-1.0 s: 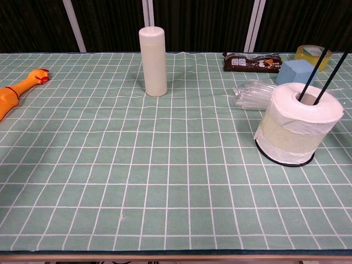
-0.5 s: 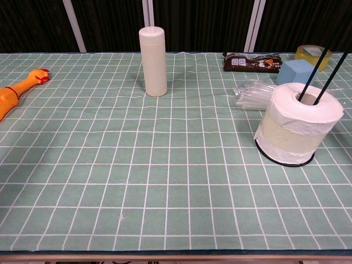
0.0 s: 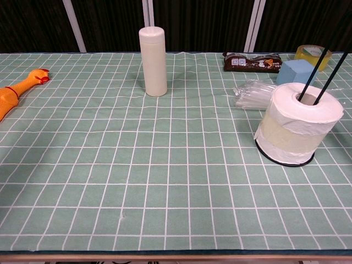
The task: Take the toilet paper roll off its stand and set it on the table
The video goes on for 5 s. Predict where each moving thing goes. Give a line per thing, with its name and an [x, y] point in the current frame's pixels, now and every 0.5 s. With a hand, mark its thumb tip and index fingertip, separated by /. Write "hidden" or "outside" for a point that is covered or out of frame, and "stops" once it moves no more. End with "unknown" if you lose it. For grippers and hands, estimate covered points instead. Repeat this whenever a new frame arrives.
white toilet paper roll: [297, 123] [297, 123] [297, 123] [297, 123] [297, 123] [296, 123] [288, 123] [289, 118] [295, 94] [310, 36] hidden
black wire stand: [303, 106] [303, 106] [303, 106] [303, 106] [303, 106] [303, 105] [296, 103] [294, 103] [289, 102] [286, 93] [290, 90]
black five-fingered robot hand: outside outside outside [325, 150]/[343, 108] [311, 142]/[328, 101] [295, 135]/[310, 97] [281, 134]/[299, 97] [282, 127]/[300, 92] [290, 103]/[308, 66] [312, 45]/[329, 11] outside

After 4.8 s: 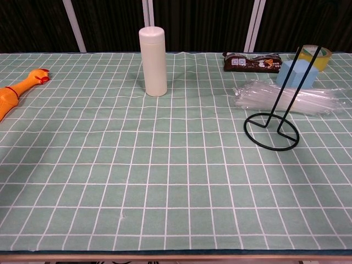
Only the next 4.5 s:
white toilet paper roll: hidden hidden hidden hidden [320, 129] [310, 143] [304, 156] [311, 160] [313, 162] [313, 162]
black five-fingered robot hand: outside outside outside outside [339, 144]/[332, 93] [319, 158]/[314, 107] [310, 169]/[299, 112] [349, 155]/[337, 90] outside outside

